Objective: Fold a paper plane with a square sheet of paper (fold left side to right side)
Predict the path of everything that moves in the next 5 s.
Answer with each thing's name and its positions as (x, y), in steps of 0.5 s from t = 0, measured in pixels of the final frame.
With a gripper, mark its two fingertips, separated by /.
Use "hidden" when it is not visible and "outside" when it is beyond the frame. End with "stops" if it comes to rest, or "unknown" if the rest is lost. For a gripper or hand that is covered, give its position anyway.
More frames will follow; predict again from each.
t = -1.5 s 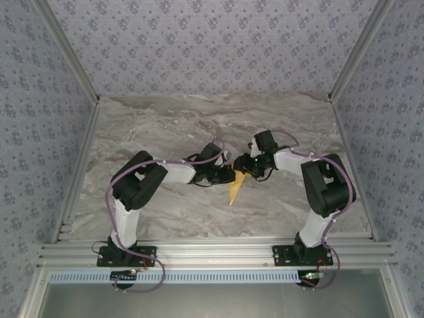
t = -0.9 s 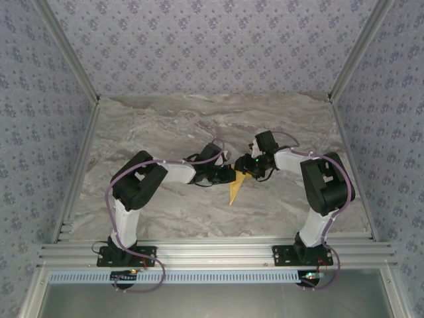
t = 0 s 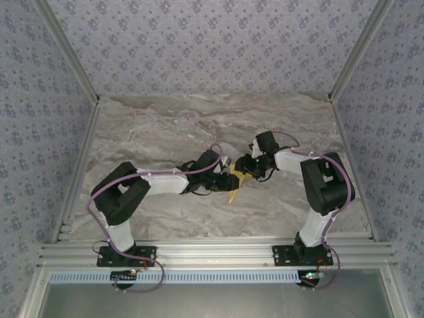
robot's left gripper: (232, 186)/(239, 185) (234, 188)/(239, 187) (237, 189)/(239, 188) (235, 190)/(239, 189) (235, 187)/(239, 187) (239, 190)/(243, 190) (237, 192)/(241, 192) (236, 194)/(241, 194) (234, 196)/(239, 196) stops
robot's right gripper: (236, 170)/(244, 174) (236, 170)/(244, 174) (236, 170)/(243, 174) (236, 170)/(243, 174) (236, 170)/(243, 174) (236, 170)/(243, 174) (236, 171)/(243, 174) (236, 171)/(243, 174) (236, 171)/(243, 174) (239, 165)/(247, 168) (237, 181)/(240, 182)

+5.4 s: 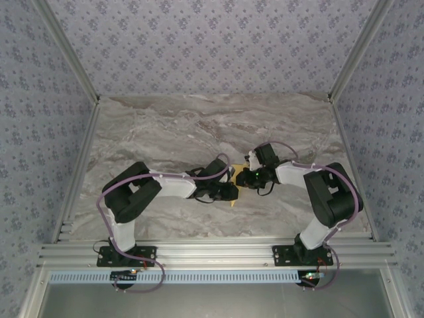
robot's right gripper: (236, 183)/(239, 184) (236, 179)/(239, 180) (238, 173)/(241, 174) (242, 166)/(245, 167) (249, 158)/(252, 159) (239, 166)/(242, 167) (235, 178)/(238, 180) stops

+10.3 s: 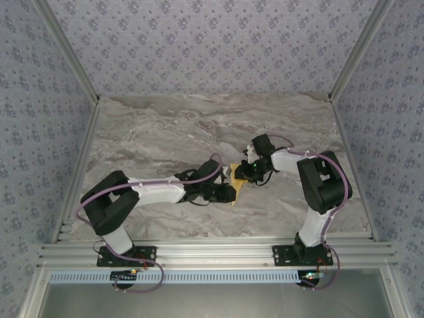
yellow paper plane: (238, 179) (238, 179) (238, 178) (238, 178) (238, 178) (238, 176) (239, 175) (241, 172) (242, 169) (237, 170) (229, 172)
robot's left gripper: (232, 198)/(235, 198) (238, 197)/(242, 197) (235, 201)/(238, 201) (235, 200)/(237, 200) (235, 200)/(237, 200) (235, 200)/(237, 200) (235, 200)/(237, 200) (224, 200)/(228, 200) (203, 182)/(212, 182) (196, 188)/(206, 187) (191, 185)/(201, 184)
robot's right gripper: (235, 179)/(238, 180) (235, 179)/(238, 180) (239, 175)/(242, 176) (237, 185)/(238, 186) (236, 184)/(237, 184) (239, 173)/(241, 174) (244, 163)/(245, 163) (246, 158)/(250, 159) (242, 166)/(254, 168) (242, 174)/(242, 174) (238, 185)/(240, 186)

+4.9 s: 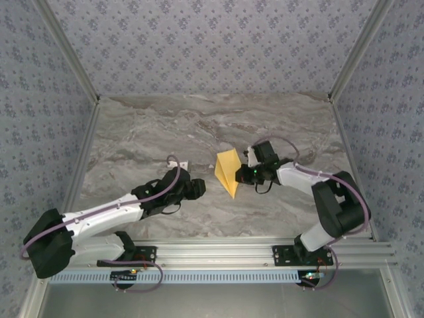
yellow paper plane: (229, 172) (231, 174) (234, 177) (233, 177) (231, 175) (232, 176) (234, 176) (235, 170) (235, 171) (235, 165) (231, 141)
robot's left gripper: (192, 185)/(202, 184) (186, 185)/(198, 183) (181, 185)/(195, 184) (180, 186)/(193, 184) (179, 187)/(193, 185) (179, 187)/(192, 185) (178, 188)/(192, 187) (178, 188)/(192, 186) (178, 188)/(192, 186) (178, 188)/(192, 186) (181, 186)/(201, 188)
robot's right gripper: (235, 178)/(236, 178) (242, 176)/(250, 177) (234, 186)/(244, 185) (229, 186)/(238, 185) (229, 184)/(239, 183) (228, 186)/(239, 184) (233, 185)/(240, 183) (237, 178)/(238, 177) (237, 179)/(241, 179) (237, 178)/(239, 177) (231, 142)/(233, 142)

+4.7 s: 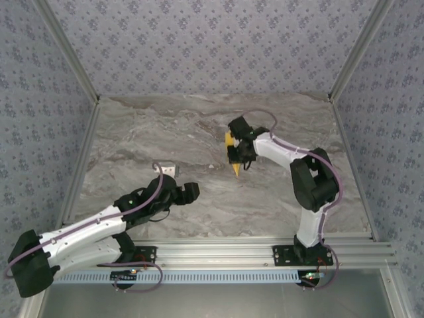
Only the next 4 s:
yellow paper plane: (234, 152) (230, 134) (229, 139) stops
robot's left gripper: (178, 188)/(196, 187) (183, 178)/(204, 182) (182, 176)/(203, 181) (166, 167)/(189, 168) (120, 161)/(147, 156) (113, 167)/(138, 164) (123, 158)/(146, 158) (119, 152)/(141, 150) (121, 153)/(142, 151)
robot's right gripper: (234, 161)/(236, 161) (229, 141)/(231, 141) (228, 147)/(232, 147) (231, 142)/(245, 140) (283, 158)/(308, 163) (282, 158)/(306, 160) (281, 154)/(304, 154) stops

